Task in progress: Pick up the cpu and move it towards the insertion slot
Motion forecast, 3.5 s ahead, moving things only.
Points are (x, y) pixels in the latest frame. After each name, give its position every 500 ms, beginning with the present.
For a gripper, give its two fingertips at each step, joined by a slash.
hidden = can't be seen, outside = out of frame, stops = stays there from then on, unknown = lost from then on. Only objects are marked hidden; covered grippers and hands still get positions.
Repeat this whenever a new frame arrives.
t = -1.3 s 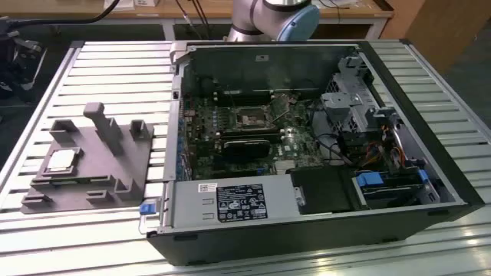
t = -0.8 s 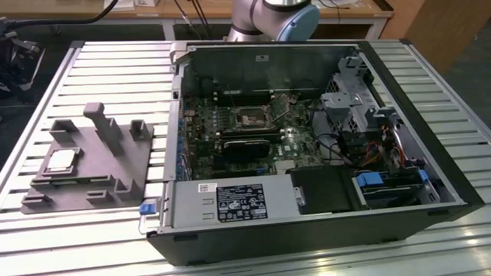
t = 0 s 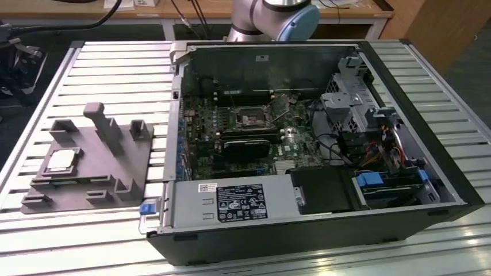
gripper: (33, 103)/(32, 103) (34, 106)/(32, 106) (41, 109)/(28, 110) (47, 112)/(22, 114) (53, 115)/(19, 117) (56, 118)/(22, 120) (57, 121)/(23, 123) (59, 123)/(25, 125)

